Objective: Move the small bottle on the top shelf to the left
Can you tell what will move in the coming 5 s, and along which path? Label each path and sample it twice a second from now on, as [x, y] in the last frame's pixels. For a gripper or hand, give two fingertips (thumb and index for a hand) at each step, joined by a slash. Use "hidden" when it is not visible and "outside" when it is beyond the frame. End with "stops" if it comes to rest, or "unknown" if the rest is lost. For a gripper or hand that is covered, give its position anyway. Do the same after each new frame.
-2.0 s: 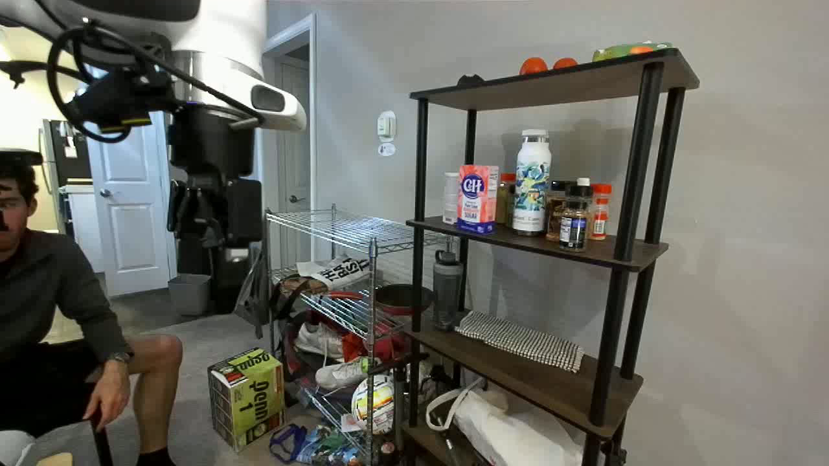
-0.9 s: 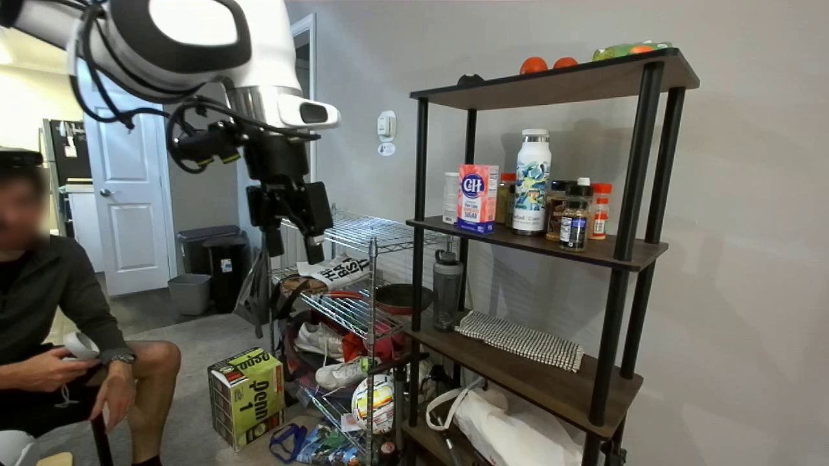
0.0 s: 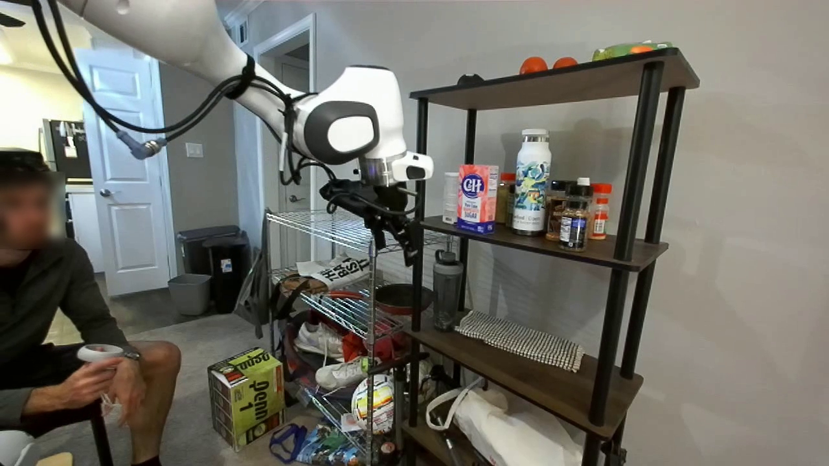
hand on the left: [104, 362]/[120, 368] [68, 350]/[100, 354] [14, 327]/[38, 336] [24, 361]/[54, 373] [31, 365]/[63, 374] [21, 377]/[54, 390] [12, 379]/[46, 388] [13, 387]/[47, 397] [17, 396]/[48, 408] [1, 379]/[21, 392] outside
gripper: [408, 266]/[382, 251] [453, 209]/[425, 200] [455, 207]/[427, 199] [484, 216]/[457, 205] [527, 231]/[507, 215] [537, 217]/[521, 199] [554, 218]/[538, 199] [582, 202]/[561, 186] [584, 213]/[563, 199] [597, 206]/[583, 198] [584, 203]/[571, 193]

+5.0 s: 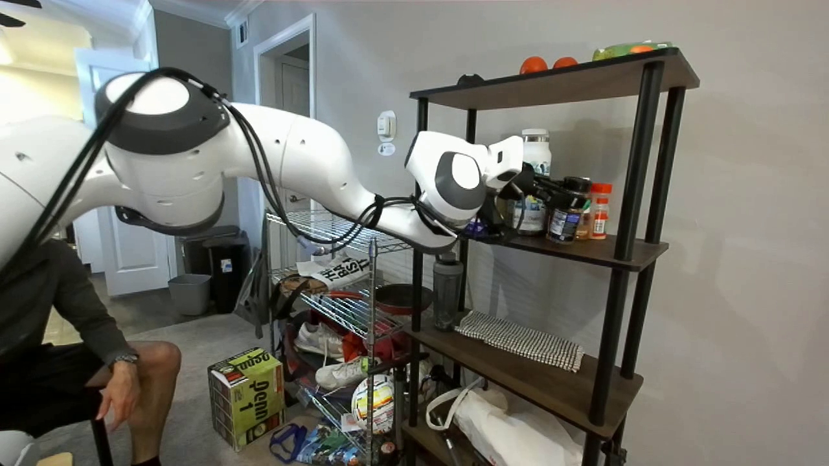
small black-capped spice bottle: [567, 210] [549, 195] [522, 190] [484, 182] [449, 184] [433, 189] [428, 191] [432, 191] [443, 194] [457, 196] [465, 197]
hand on the left: outside outside outside [23, 300]/[51, 307] [48, 299]/[74, 305] [66, 300]/[91, 305] [87, 305]/[110, 309] [108, 314]/[130, 319] [112, 325]/[134, 329] [108, 333]/[132, 337] [102, 334]/[124, 339]
gripper: [584, 203]/[571, 193] [568, 188]/[555, 177] [537, 183]/[524, 173] [498, 171]/[486, 163] [461, 180]/[449, 173] [440, 183]/[429, 176] [439, 186]/[427, 180] [442, 184]/[430, 180] [452, 188]/[440, 184] [467, 189]/[455, 185] [475, 190]/[463, 185]

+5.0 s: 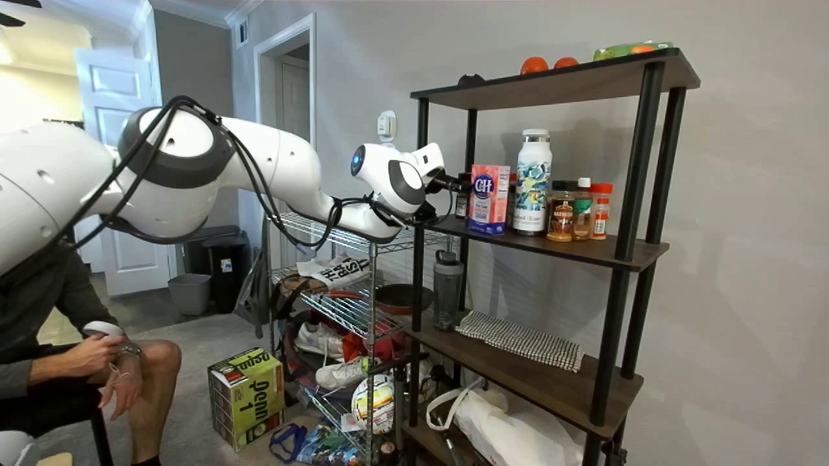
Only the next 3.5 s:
pink sugar box: [488, 199] [495, 201] [503, 201] stops
hand on the left: [102, 334]/[124, 339] [98, 334]/[125, 338] [74, 334]/[104, 338] [30, 326]/[64, 329] [14, 320]/[45, 324] [4, 315]/[32, 319] outside outside
gripper: [475, 190]/[463, 185] [482, 188]/[465, 182] [489, 183]/[467, 175] [491, 185]/[469, 177] [489, 183]/[466, 172] [487, 160]/[464, 149] [484, 159]/[461, 148] [477, 151]/[453, 139]

